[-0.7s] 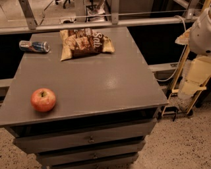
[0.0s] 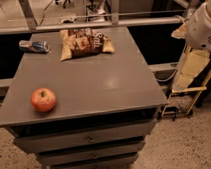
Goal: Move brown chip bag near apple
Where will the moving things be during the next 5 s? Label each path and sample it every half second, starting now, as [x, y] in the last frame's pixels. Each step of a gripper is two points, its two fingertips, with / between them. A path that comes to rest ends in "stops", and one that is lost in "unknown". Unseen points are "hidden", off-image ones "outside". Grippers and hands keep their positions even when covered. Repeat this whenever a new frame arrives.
brown chip bag: [85, 44] [85, 44] [85, 44] [85, 44] [85, 44] [85, 44] [85, 43] [86, 42] [87, 42] [90, 41] [91, 28]
robot gripper: [176, 89]/[172, 35] [156, 66]/[156, 16] [135, 50]/[140, 5] [116, 42]/[123, 4] [97, 43]/[108, 12] [91, 44]/[100, 23] [91, 45]/[96, 29] [93, 44]/[95, 33] [94, 43]/[95, 33] [95, 39]/[97, 31] [98, 20]/[99, 15]

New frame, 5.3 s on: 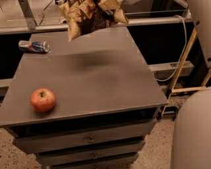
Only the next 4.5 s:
brown chip bag: [90, 16] [85, 19] [87, 34] [88, 51] [89, 61] [89, 68] [88, 75] [89, 84] [90, 86] [90, 86]
robot gripper: [99, 6]/[100, 0] [94, 6]/[96, 3] [94, 19]/[97, 12] [94, 36]/[97, 29] [94, 48]/[98, 40] [94, 56]/[97, 48] [93, 63]/[96, 55] [91, 73]/[94, 56] [94, 84]/[99, 44] [109, 74]/[113, 25]

